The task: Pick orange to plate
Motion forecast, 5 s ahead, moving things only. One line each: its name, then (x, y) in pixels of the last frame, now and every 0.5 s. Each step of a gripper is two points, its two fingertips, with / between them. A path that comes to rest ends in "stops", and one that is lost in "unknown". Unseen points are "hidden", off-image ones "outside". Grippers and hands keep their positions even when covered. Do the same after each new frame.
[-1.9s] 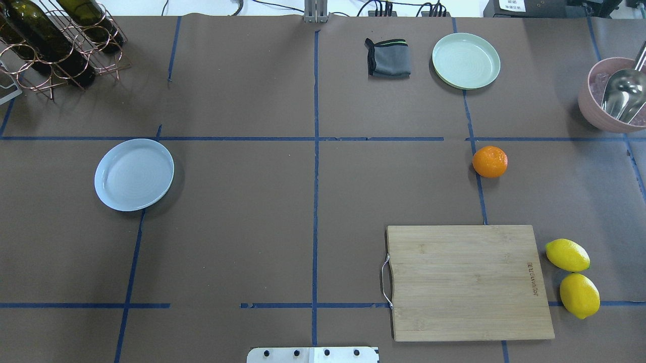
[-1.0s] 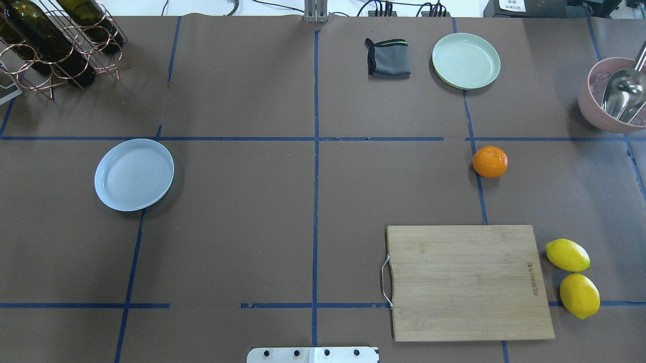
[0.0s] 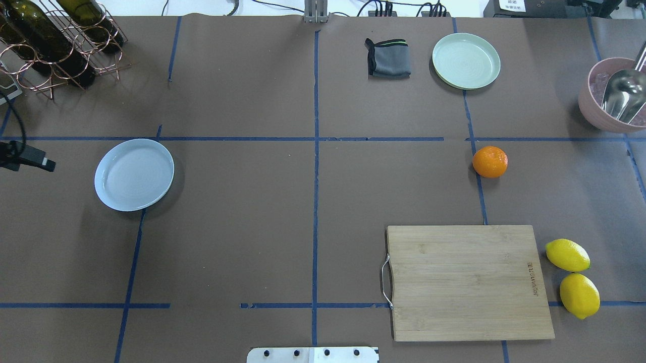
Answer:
light blue plate: (134, 174) (134, 174) (135, 174) (140, 174) (171, 163) (264, 161) (307, 167) (315, 169) (317, 173) stops
robot's left gripper: (15, 166)/(48, 167) (64, 168)/(98, 168) (85, 172)/(115, 172) (98, 175)/(109, 175) (125, 167)/(126, 167) (232, 167)/(233, 167) (273, 173)/(274, 173) (278, 174)/(279, 174) (280, 177)/(281, 176) (276, 178)/(293, 174) (252, 179)/(284, 171)
robot's right gripper: outside outside outside outside outside outside outside outside outside outside (604, 151)/(638, 143)

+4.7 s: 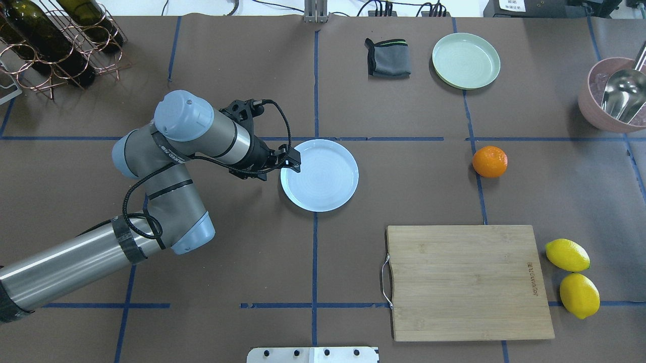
orange: (490, 161) (490, 161) (490, 161) (490, 161) (490, 161) (490, 161) (490, 161) (486, 161) (437, 156) (358, 156) (325, 161)
robot's left gripper: (267, 176)/(295, 170) (245, 181)/(277, 173) (244, 180)/(276, 172) (244, 181)/(276, 173) (243, 181)/(275, 173) (243, 181)/(275, 173) (244, 181)/(276, 173) (244, 180)/(276, 172) (242, 179)/(274, 171) (234, 180)/(266, 172) (229, 181)/(262, 173)
robot's right gripper: outside (566, 151)/(601, 146) (509, 152)/(543, 150) (485, 155)/(520, 153) (480, 158)/(514, 156) (477, 159)/(511, 157) (475, 160)/(508, 157) (470, 157)/(499, 155) (431, 146)/(459, 148) (330, 145)/(359, 153) (312, 156)/(341, 163)

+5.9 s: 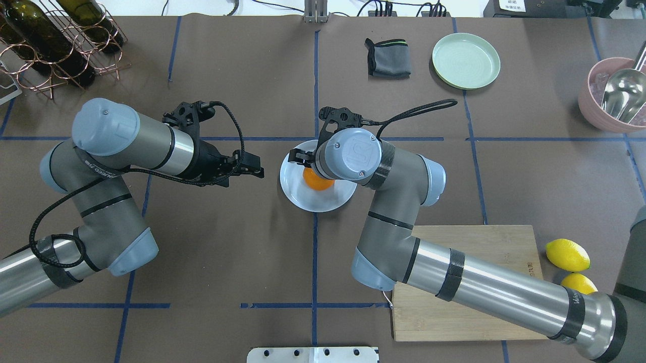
robot's left gripper: (229, 182)/(261, 174) (227, 178)/(259, 170) (172, 160)/(203, 156) (52, 133)/(83, 145) outside outside outside outside outside outside outside
robot's right gripper: (302, 160)/(337, 168) (315, 149)/(352, 159) (409, 121)/(448, 129) (564, 99)/(606, 93) outside outside stops

